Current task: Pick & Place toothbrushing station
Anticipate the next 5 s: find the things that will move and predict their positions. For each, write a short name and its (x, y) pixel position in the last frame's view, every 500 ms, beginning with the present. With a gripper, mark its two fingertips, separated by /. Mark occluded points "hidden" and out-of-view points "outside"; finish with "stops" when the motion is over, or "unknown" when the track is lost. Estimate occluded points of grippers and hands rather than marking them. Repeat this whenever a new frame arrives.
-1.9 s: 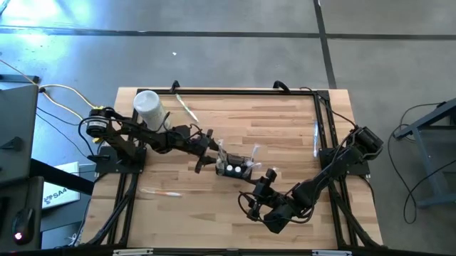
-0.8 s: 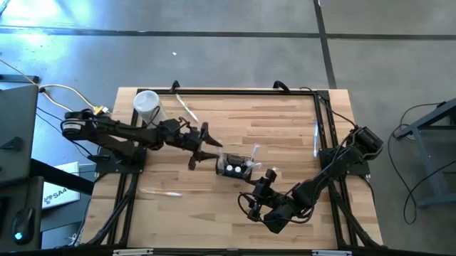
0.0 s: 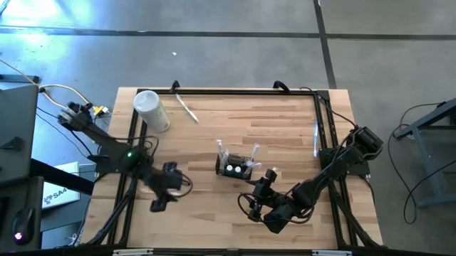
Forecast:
orange and white toothbrush: (161, 193) (161, 193) (161, 193) (161, 192) (161, 192) (169, 191) (190, 199) (206, 200) (211, 171) (211, 148) (214, 145)
robot's left gripper: (181, 190)/(178, 200) (157, 188)/(158, 199) (148, 188)/(148, 198) (148, 187)/(147, 196) (149, 187)/(148, 191) (160, 187)/(160, 187) (190, 199)/(190, 199) (207, 185)/(207, 185) (208, 160)/(208, 160) (208, 135)/(208, 135) (211, 135)/(211, 135)

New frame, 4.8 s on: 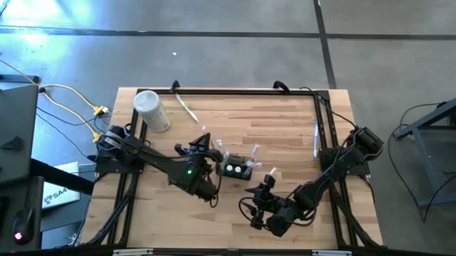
orange and white toothbrush: (212, 144) (215, 147) (218, 149) (218, 151) (220, 154) stops
robot's left gripper: (209, 133)/(209, 133) (213, 135)/(213, 135) (214, 138)/(214, 138) (216, 143)/(215, 142) (218, 145)/(217, 145) (219, 147)/(218, 147) (218, 145)/(218, 145) (219, 145)/(218, 144) (219, 147)/(218, 147) stops

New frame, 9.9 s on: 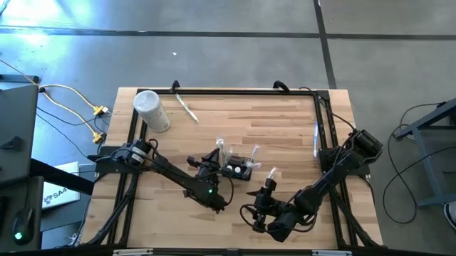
robot's left gripper: (218, 149)/(218, 149) (218, 148)/(218, 148) (218, 145)/(218, 145) (218, 144)/(218, 144) (219, 149)/(219, 149) (219, 150)/(219, 150) (218, 147)/(218, 147) (217, 142)/(217, 142) (217, 138)/(217, 138) (218, 140)/(218, 140) (218, 142)/(218, 142)

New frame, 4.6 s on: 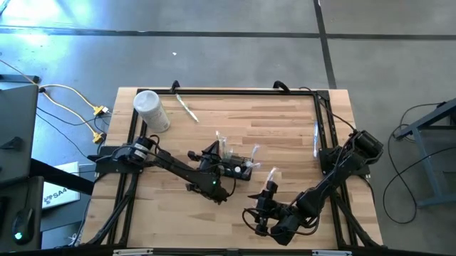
robot's left gripper: (218, 140)/(218, 140) (218, 143)/(218, 143) (218, 147)/(216, 146) (222, 151)/(216, 150) (228, 161)/(224, 161) (205, 153)/(207, 161) (203, 151)/(206, 157) (211, 150)/(212, 155) (209, 133)/(212, 138) (215, 133)/(218, 137) (216, 134)/(219, 137)

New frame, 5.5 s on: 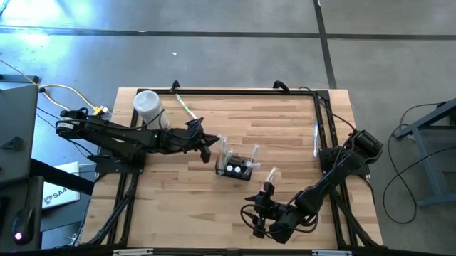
robot's left gripper: (219, 137)/(219, 138) (222, 147)/(222, 147) (222, 147)/(222, 147) (224, 153)/(224, 153) (223, 154)/(224, 157) (219, 148)/(220, 158) (197, 125)/(202, 134) (190, 102)/(198, 108) (192, 104)/(202, 104) (189, 112)/(199, 112) (187, 116)/(196, 114)
robot's right gripper: (242, 211)/(245, 200) (243, 210)/(246, 199) (243, 210)/(246, 199) (243, 210)/(246, 199) (243, 210)/(246, 199) (243, 210)/(246, 199) (242, 209)/(246, 198) (241, 204)/(244, 194) (246, 198)/(249, 188) (250, 202)/(252, 192) (253, 202)/(256, 192)

